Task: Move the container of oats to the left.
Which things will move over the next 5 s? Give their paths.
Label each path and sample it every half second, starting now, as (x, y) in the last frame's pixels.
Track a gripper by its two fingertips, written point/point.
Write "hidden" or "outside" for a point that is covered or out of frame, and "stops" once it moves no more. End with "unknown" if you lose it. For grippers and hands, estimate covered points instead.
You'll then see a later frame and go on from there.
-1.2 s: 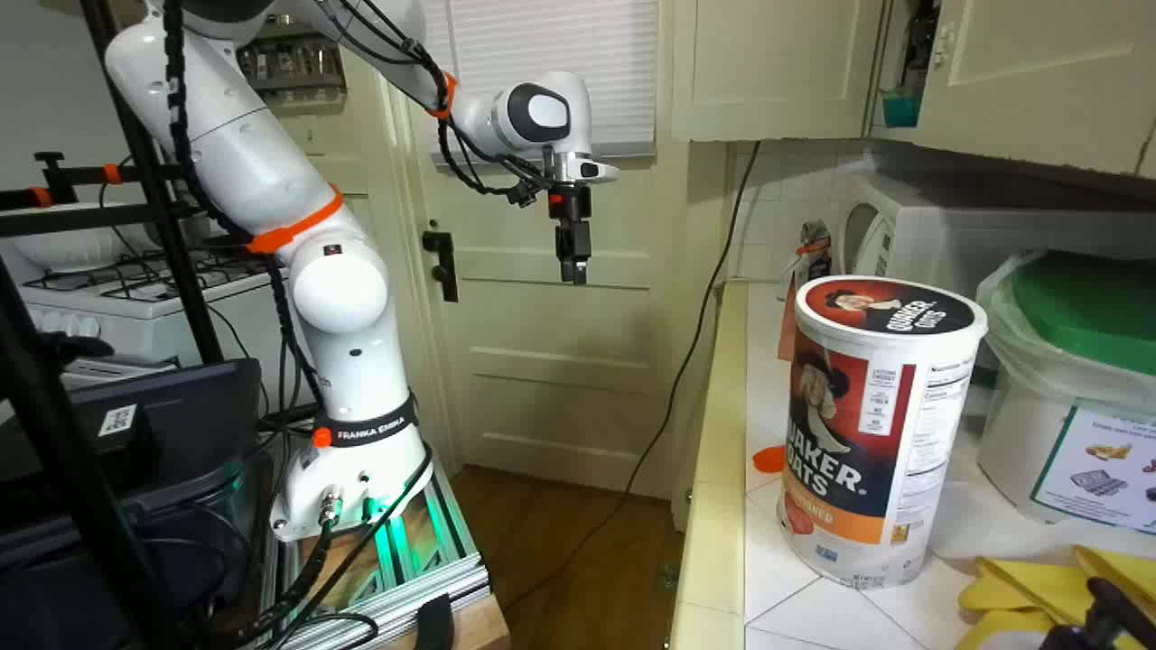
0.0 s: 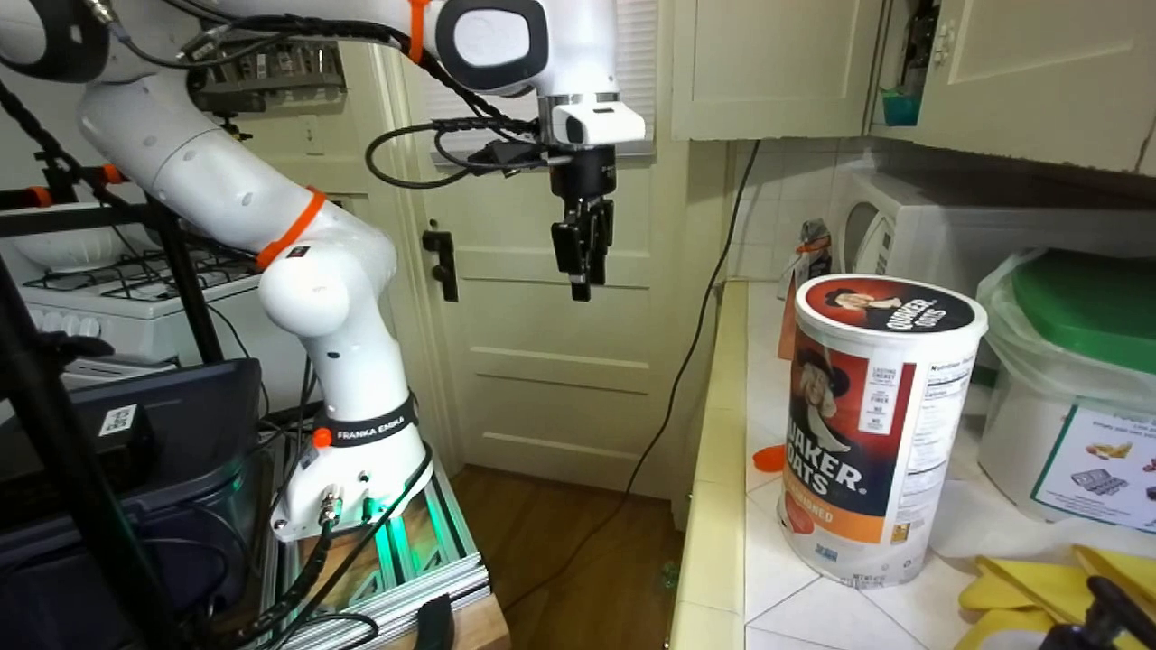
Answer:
Quaker oats canister: (876, 430) (876, 430) (876, 430) (876, 430) (876, 430) (876, 430) (876, 429) (874, 426) (868, 419) (852, 401) (842, 393)
gripper: (583, 302)/(597, 287) (622, 288)/(625, 287) (631, 284)/(631, 284) (720, 339)/(721, 338) (803, 436)/(805, 436) (825, 418)/(826, 418) (897, 400)/(898, 399) (941, 430)/(942, 429) (935, 414)/(936, 413) (896, 398)/(897, 398) (875, 381)/(876, 381)

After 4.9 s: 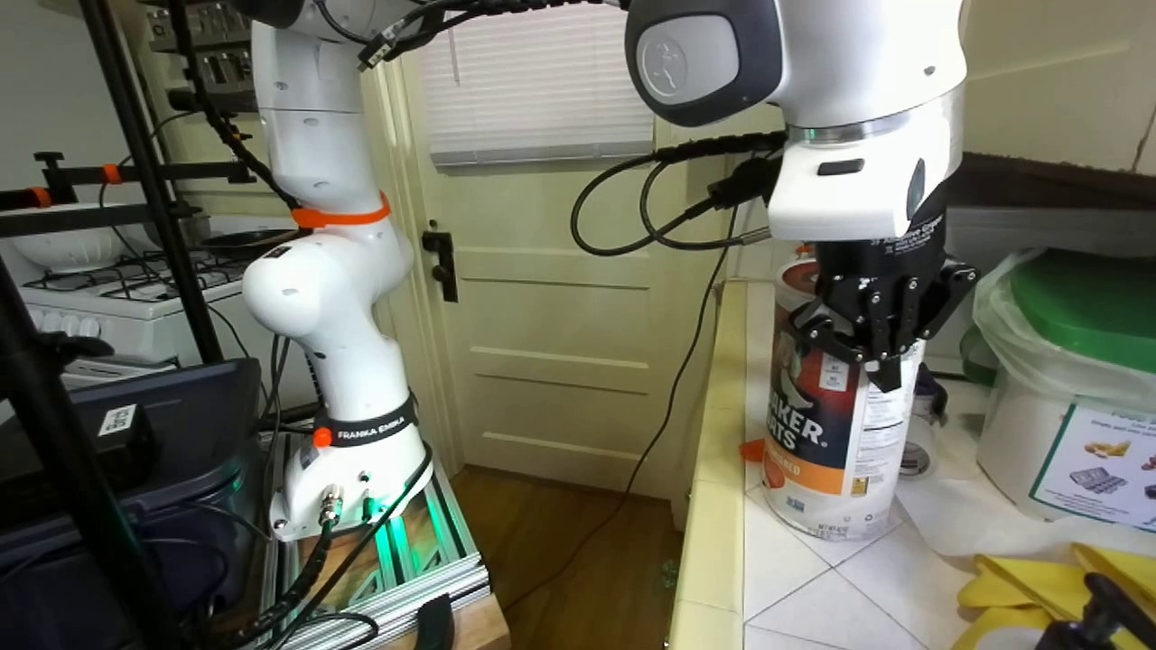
Quaker oats canister: (844, 394) (839, 390) (835, 386) (831, 383) (824, 376) (817, 366) (814, 358) (813, 350) (817, 340) stops
small orange plastic piece: (762, 451) (760, 447) (757, 443) (755, 439) (753, 433) (752, 420) (754, 408) (757, 395) hidden hidden hidden
gripper: (881, 389)/(882, 389) (861, 371)/(862, 371) (865, 435)/(867, 435) (843, 470)/(844, 470) (824, 457)/(825, 457) (796, 432)/(797, 432) (797, 415)/(798, 415) (786, 390)/(787, 390) (784, 370)/(785, 370) (813, 408)/(814, 408) (757, 499)/(758, 499)

